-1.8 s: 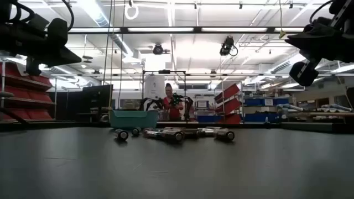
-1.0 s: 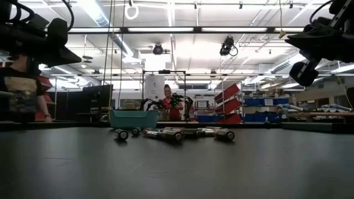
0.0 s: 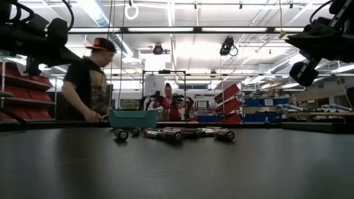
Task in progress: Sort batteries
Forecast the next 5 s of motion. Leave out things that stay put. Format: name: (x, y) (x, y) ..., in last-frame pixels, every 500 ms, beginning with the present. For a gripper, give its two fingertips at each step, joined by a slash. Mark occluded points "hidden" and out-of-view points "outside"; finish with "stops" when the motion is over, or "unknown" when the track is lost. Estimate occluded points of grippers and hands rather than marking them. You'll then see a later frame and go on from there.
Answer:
left gripper: (81, 60)/(81, 61) (81, 60)/(81, 61) (81, 60)/(81, 61) (80, 61)/(80, 62) (76, 67)/(76, 69) (75, 59)/(75, 61) (90, 43)/(90, 46) (91, 39)/(91, 43) (91, 40)/(91, 44) (91, 40)/(91, 44) (88, 24)/(89, 31)
right gripper: (285, 40)/(288, 36) (285, 40)/(288, 36) (285, 40)/(288, 36) (285, 40)/(288, 36) (285, 40)/(288, 36) (285, 40)/(288, 36) (285, 40)/(287, 36) (272, 49)/(273, 46) (267, 41)/(268, 38) (247, 46)/(247, 43) (229, 65)/(228, 62)

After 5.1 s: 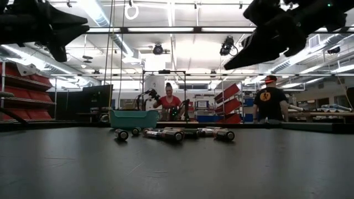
slim dark blue battery: (211, 128) (211, 128) (211, 128) (211, 128) (207, 126) (203, 123) (196, 108) (153, 78) (141, 94) hidden hidden
left gripper: (87, 20)/(89, 28) (97, 33)/(97, 38) (102, 26)/(102, 31) (102, 27)/(102, 31) (102, 27)/(102, 32) (102, 27)/(102, 32) (102, 27)/(102, 32) (104, 33)/(103, 38) (104, 47)/(103, 50) (106, 50)/(105, 54) (113, 41)/(111, 46)
right gripper: (226, 70)/(224, 66) (216, 98)/(213, 95) (213, 121)/(210, 119) (213, 126)/(209, 124) (212, 128)/(209, 127) (210, 126)/(208, 125) (200, 112)/(199, 110) (155, 82)/(154, 81) (144, 97)/(143, 96) (153, 75)/(151, 74) (185, 59)/(182, 55)

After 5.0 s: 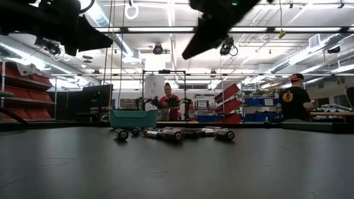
black and copper battery: (224, 134) (224, 134) (224, 134) (224, 134) (224, 134) (224, 134) (226, 135) (227, 135) (227, 127) (219, 102) (188, 76)
left gripper: (113, 41)/(111, 46) (121, 62)/(119, 67) (126, 65)/(125, 69) (125, 59)/(123, 63) (117, 51)/(115, 55) (116, 52)/(113, 56) (115, 53)/(113, 58) (114, 54)/(112, 58) (117, 59)/(115, 64) (134, 60)/(132, 64) (161, 54)/(159, 62)
right gripper: (185, 59)/(182, 55) (212, 96)/(209, 92) (215, 111)/(212, 107) (217, 107)/(214, 103) (224, 92)/(221, 88) (220, 112)/(213, 107) (227, 133)/(215, 128) (233, 142)/(220, 138) (231, 133)/(221, 129) (220, 107)/(211, 104) (188, 80)/(183, 76)

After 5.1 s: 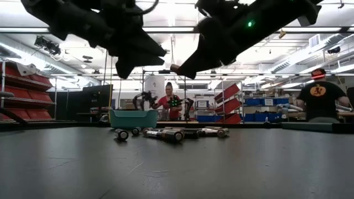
black and copper battery: (181, 71) (179, 70) (177, 66) (177, 67) (177, 68) (176, 69) (166, 61) hidden hidden hidden hidden
left gripper: (166, 53)/(164, 62) (175, 54)/(171, 66) (180, 57)/(174, 65) (179, 57)/(174, 68) (178, 60)/(174, 70) (178, 64)/(175, 71) (166, 58)/(163, 62) (44, 41)/(33, 63) outside outside (29, 68)/(37, 70)
right gripper: (181, 75)/(177, 71) (177, 75)/(175, 71) (174, 73)/(172, 69) (175, 73)/(173, 69) (175, 74)/(173, 70) (175, 74)/(173, 69) (178, 65)/(174, 61) (185, 70)/(182, 67) (182, 65)/(178, 61) (180, 66)/(176, 61) (183, 71)/(179, 67)

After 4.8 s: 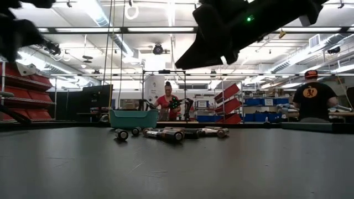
black and copper battery: (121, 134) (121, 134) (121, 134) (121, 134) (115, 126) (74, 86) (34, 45) hidden hidden hidden hidden
left gripper: (7, 57)/(13, 61) (61, 84)/(72, 84) (108, 108)/(121, 106) (114, 124)/(130, 123) (110, 132)/(123, 131) (71, 92)/(83, 90) (32, 51)/(43, 49) outside outside (56, 50)/(59, 46) (90, 55)/(94, 51)
right gripper: (179, 69)/(175, 65) (189, 74)/(186, 70) (199, 80)/(196, 75) (203, 86)/(200, 81) (203, 84)/(200, 79) (208, 81)/(204, 77) (212, 78)/(209, 75) (213, 75)/(209, 71) (210, 68)/(206, 64) (214, 75)/(211, 71) (219, 99)/(214, 96)

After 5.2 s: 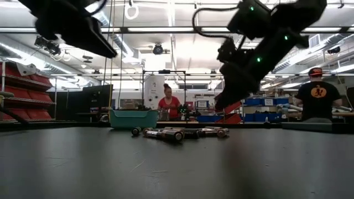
black and copper battery: (221, 131) (221, 131) (223, 131) (224, 130) (219, 110) (202, 51) (184, 40) (167, 30) (153, 21) (152, 18) (152, 17)
left gripper: (112, 57)/(117, 54) (129, 75)/(131, 72) (127, 79)/(129, 76) (124, 67)/(127, 63) (123, 63)/(125, 58) (124, 61)/(125, 54) (130, 52)/(131, 44) (136, 44)/(137, 34) (143, 35)/(143, 25) (153, 26)/(152, 15) (156, 23)/(155, 15)
right gripper: (219, 111)/(214, 108) (218, 120)/(212, 117) (222, 131)/(214, 128) (222, 131)/(216, 128) (216, 112)/(211, 109) (194, 53)/(191, 49) (177, 41)/(174, 35) (160, 28)/(157, 22) (146, 18)/(143, 11) (145, 14)/(141, 7) (144, 13)/(141, 6)

